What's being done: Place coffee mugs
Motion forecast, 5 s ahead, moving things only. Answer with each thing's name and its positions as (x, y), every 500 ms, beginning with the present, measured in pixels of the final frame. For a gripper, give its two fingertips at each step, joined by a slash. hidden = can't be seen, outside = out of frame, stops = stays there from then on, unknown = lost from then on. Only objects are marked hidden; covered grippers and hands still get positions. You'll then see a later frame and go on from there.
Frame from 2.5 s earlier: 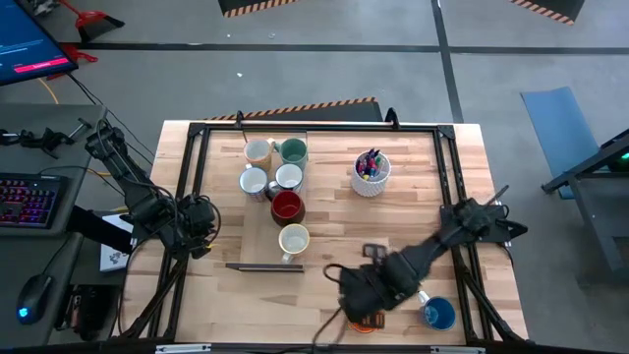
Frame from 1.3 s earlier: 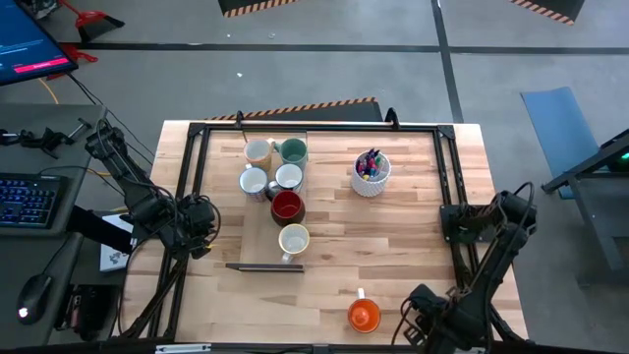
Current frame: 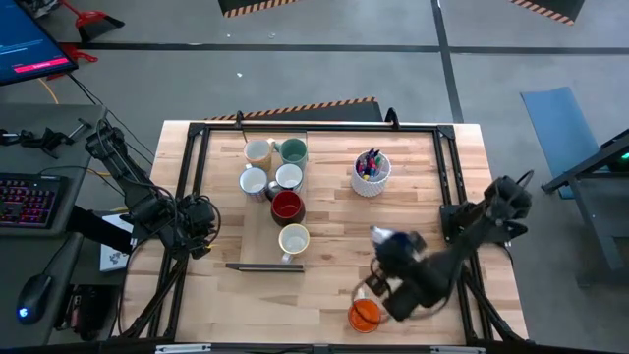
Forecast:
blue and white mug: (390, 245) (340, 230) (299, 213) (291, 196) (275, 200) (265, 213) (263, 243) (273, 279) (278, 289) (286, 292) (291, 289)
robot's left gripper: (214, 227)/(215, 230) (214, 227)/(215, 230) (213, 228)/(214, 232) (213, 239)/(214, 243) stops
robot's right gripper: (380, 255)/(380, 255) (316, 247)/(316, 247) (299, 229)/(299, 229) (297, 203)/(297, 203) (276, 212)/(276, 212) (269, 220)/(269, 220) (269, 248)/(269, 248) (283, 292)/(283, 292) (284, 305)/(284, 305) (290, 315)/(290, 315) (294, 309)/(294, 309)

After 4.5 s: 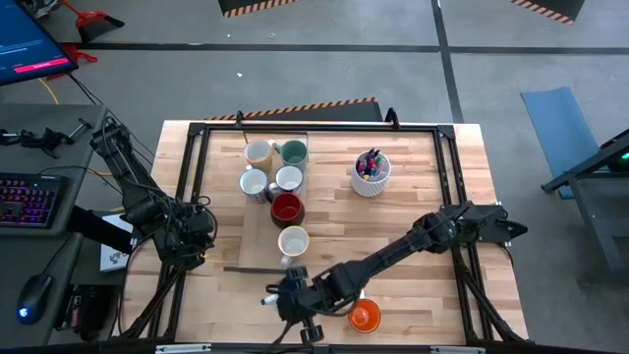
blue and white mug: (286, 292) (291, 289) (290, 293) (299, 305) (307, 309) stops
robot's right gripper: (290, 315)/(290, 315) (294, 309)/(294, 309) (294, 313)/(294, 313) (304, 326)/(304, 326) (311, 328)/(311, 328) (315, 325)/(315, 325) (312, 328)/(312, 324) (314, 327)/(313, 318) (357, 318)/(357, 309) (348, 323)/(349, 314) (331, 304)/(331, 295)

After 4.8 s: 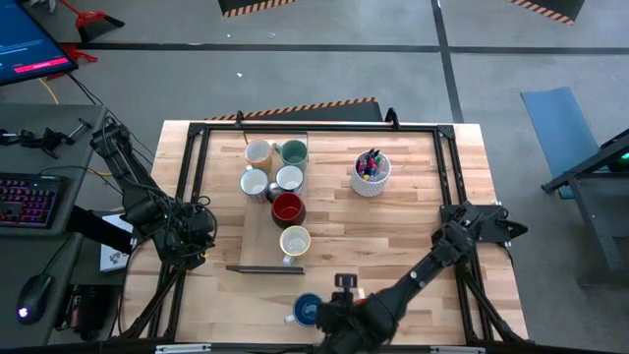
blue and white mug: (307, 310) (302, 310) (297, 311) (291, 312) (282, 313) (273, 314) stops
robot's right gripper: (330, 313)/(331, 304) (332, 304)/(332, 298) (324, 312)/(324, 310) (311, 310)/(311, 308) (295, 311)/(295, 309) (290, 308)/(289, 306) (292, 316)/(292, 314) (330, 323)/(329, 321) (367, 326)/(369, 319) (363, 338)/(365, 327) (358, 336)/(360, 325)

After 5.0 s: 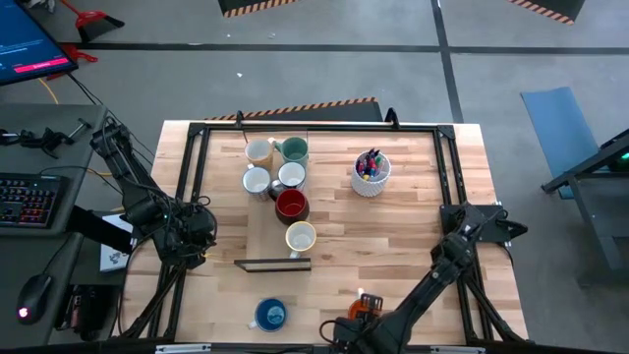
orange mug with white handle: (364, 313) (344, 301) (324, 297) (312, 297) stops
robot's right gripper: (358, 336)/(360, 325) (348, 319)/(348, 317) (319, 313)/(319, 312) (309, 318)/(309, 318) (308, 316)/(308, 313) (308, 318)/(308, 311) (310, 316)/(310, 310) (330, 279)/(330, 273) (343, 254)/(343, 248) (350, 241)/(351, 236) (340, 258)/(339, 252)

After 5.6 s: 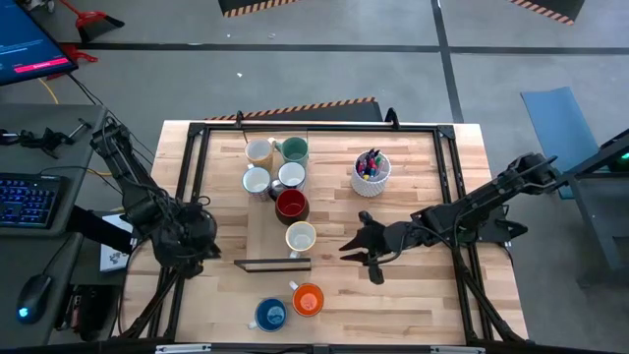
blue and white mug: (269, 315) (269, 315) (269, 315) (269, 315) hidden hidden hidden hidden hidden hidden (248, 326)
robot's left gripper: (221, 252)/(221, 256) (227, 271)/(224, 276) (256, 290)/(254, 296) (281, 291)/(279, 296) (285, 289)/(284, 294) (278, 304)/(276, 310) (276, 298)/(273, 310) (281, 293)/(278, 304) (278, 296)/(276, 307) (276, 303)/(276, 304) (253, 313)/(253, 313)
robot's right gripper: (340, 258)/(340, 252) (341, 258)/(341, 253) (348, 258)/(348, 253) (353, 262)/(352, 256) (355, 261)/(354, 256) stops

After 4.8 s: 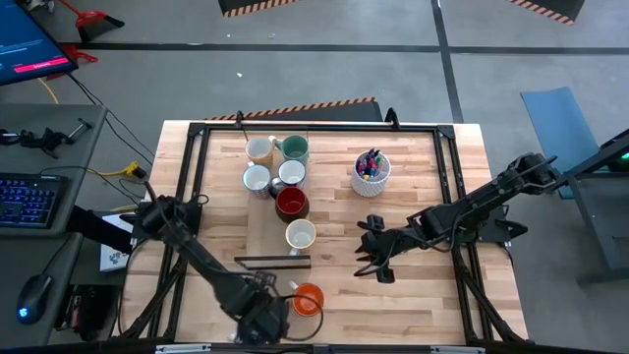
blue and white mug: (252, 326) hidden (259, 236) (256, 224) (253, 208) (253, 214) (255, 215) stops
robot's left gripper: (264, 311)/(263, 311) (248, 295)/(248, 296) (258, 231)/(258, 231) (248, 192)/(248, 192) (245, 196)/(245, 196) (251, 202)/(251, 202) (256, 202)/(256, 202) (258, 199)/(259, 202) (258, 196)/(259, 202) (253, 193)/(255, 200) (271, 233)/(272, 240)

